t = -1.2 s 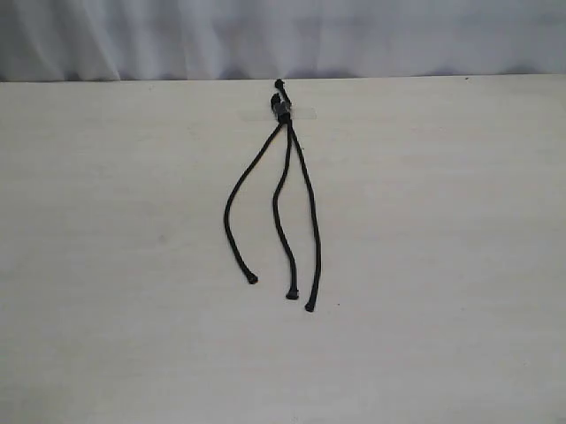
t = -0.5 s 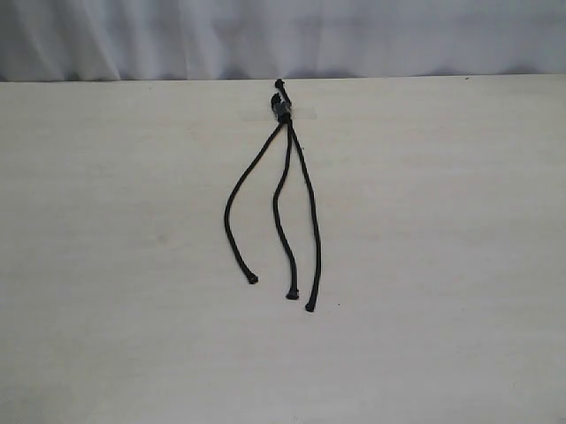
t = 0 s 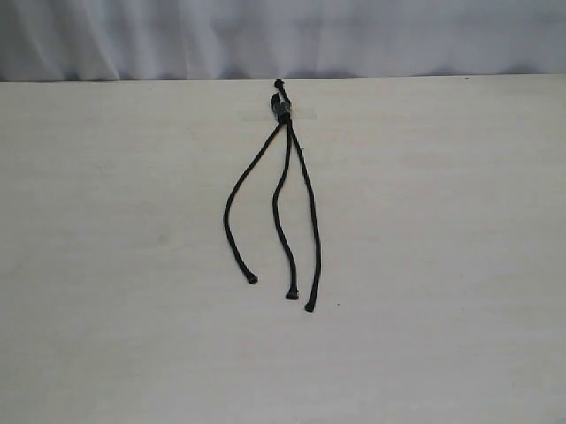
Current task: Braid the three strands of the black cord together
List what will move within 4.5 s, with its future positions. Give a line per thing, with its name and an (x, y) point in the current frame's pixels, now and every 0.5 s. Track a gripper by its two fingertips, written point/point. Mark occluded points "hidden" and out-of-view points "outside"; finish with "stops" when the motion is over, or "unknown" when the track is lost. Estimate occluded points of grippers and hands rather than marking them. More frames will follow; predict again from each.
robot's left gripper: outside outside outside (175, 149)/(175, 149) (247, 173)/(268, 187) (273, 214)/(303, 238) (274, 229)/(301, 249) (282, 244)/(286, 247) (269, 239)/(297, 258) (283, 221)/(284, 222)
robot's right gripper: outside outside (497, 87)/(500, 87) (436, 148)/(439, 147) (372, 154)/(375, 153) (407, 140)/(410, 139) stops

